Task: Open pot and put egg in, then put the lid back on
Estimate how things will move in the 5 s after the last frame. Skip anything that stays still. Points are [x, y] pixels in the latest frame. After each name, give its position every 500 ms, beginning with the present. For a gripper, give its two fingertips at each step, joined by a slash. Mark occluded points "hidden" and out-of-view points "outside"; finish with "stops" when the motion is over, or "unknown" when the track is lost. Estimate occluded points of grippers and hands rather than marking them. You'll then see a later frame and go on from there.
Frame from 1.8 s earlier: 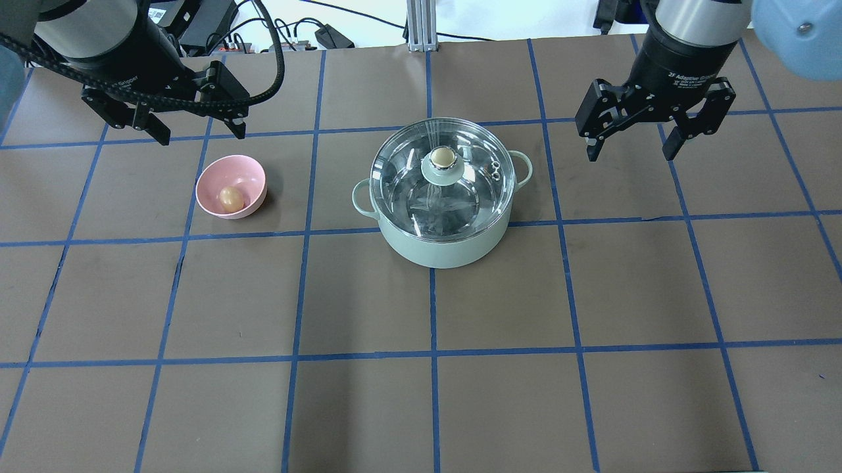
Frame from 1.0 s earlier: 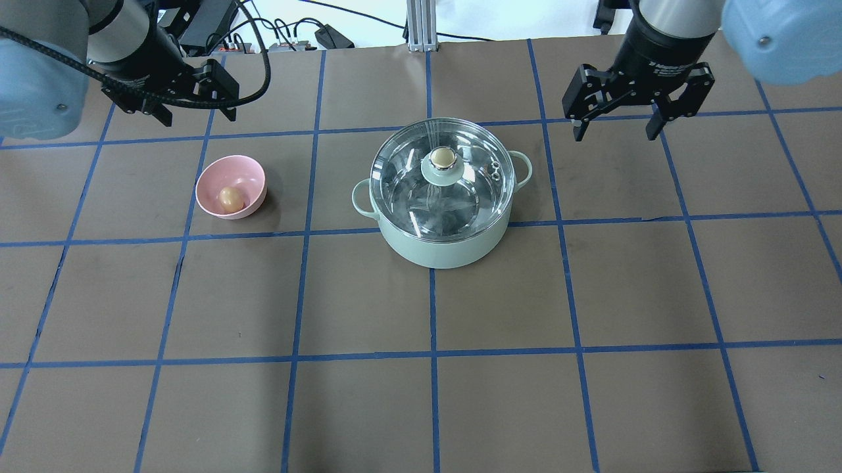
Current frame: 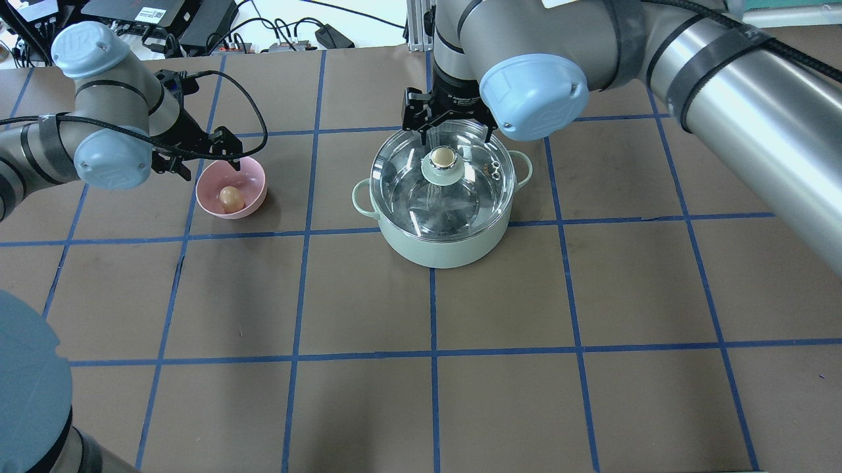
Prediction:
glass pot lid: [442, 180] [442, 180] [442, 180] [442, 180] [437, 180] [472, 161] [550, 140] [620, 135] [642, 138] [647, 142] [649, 145]
brown egg: [232, 198] [232, 198] [232, 198] [232, 198] [232, 198] [232, 198] [235, 198] [236, 198] [230, 184] [247, 162] [320, 159]
robot's left gripper: [189, 174]/[235, 165] [196, 178]/[240, 169] [202, 184]/[246, 176] [208, 194]/[252, 186] [211, 194]/[255, 187] [214, 197]/[256, 190] [220, 200]/[255, 194] [229, 202]/[250, 198] [223, 190]/[245, 187] [226, 164]/[251, 161] [309, 157]/[335, 150]
robot's right gripper: [427, 142]/[484, 141] [417, 155]/[470, 152] [424, 161]/[477, 157] [424, 162]/[467, 160] [424, 163]/[453, 163] [443, 148]/[474, 147] [539, 112]/[573, 112] [617, 106]/[654, 107] [637, 109]/[675, 108] [637, 113]/[674, 112] [641, 117]/[678, 117]

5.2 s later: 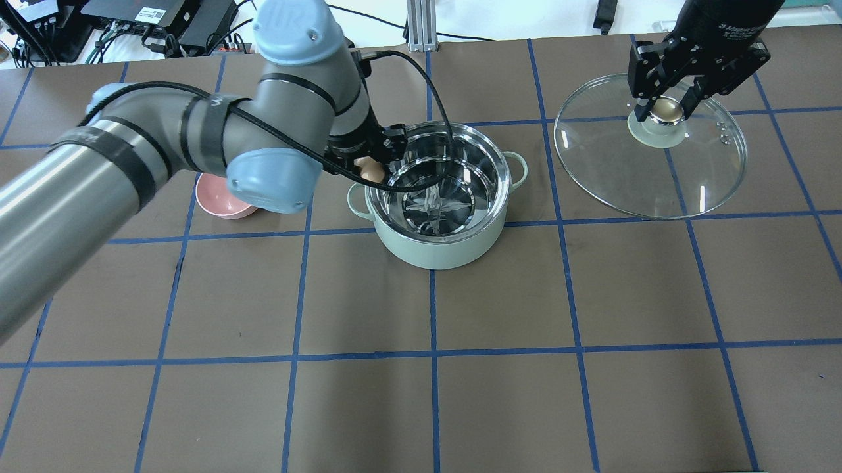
glass pot lid: [650, 146] [650, 146] [650, 146] [645, 146] [575, 143] [503, 154] [449, 179] [438, 186] stops
brown egg: [371, 168] [417, 195] [419, 207] [401, 212] stops
robot's left gripper: [359, 173]/[385, 167] [406, 195]/[432, 191] [401, 187]/[441, 181] [327, 161]/[384, 148] [203, 163]/[270, 151] [188, 170]/[259, 159] stops
robot's right gripper: [642, 118]/[679, 117] [641, 117]/[678, 116] [641, 117]/[678, 116] [641, 116]/[678, 116] [591, 113]/[627, 112] [489, 128]/[522, 127] [433, 162]/[464, 159] [420, 168]/[450, 166] [421, 168]/[450, 165] [425, 165]/[454, 162] [428, 164]/[456, 161]

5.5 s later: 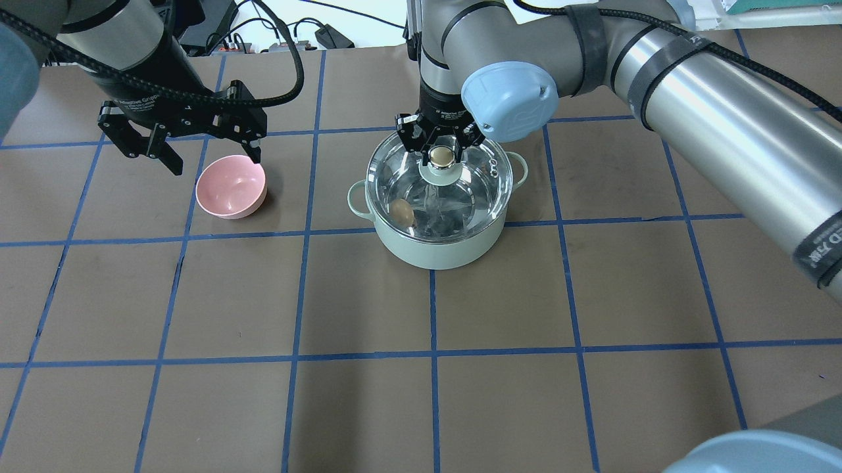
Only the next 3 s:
robot's right gripper: [428, 164]/[456, 161] [428, 165]/[456, 163] [423, 156]/[459, 153] [438, 128]/[494, 127] [524, 104]/[588, 105] [621, 101]/[696, 100] [631, 103]/[708, 102]

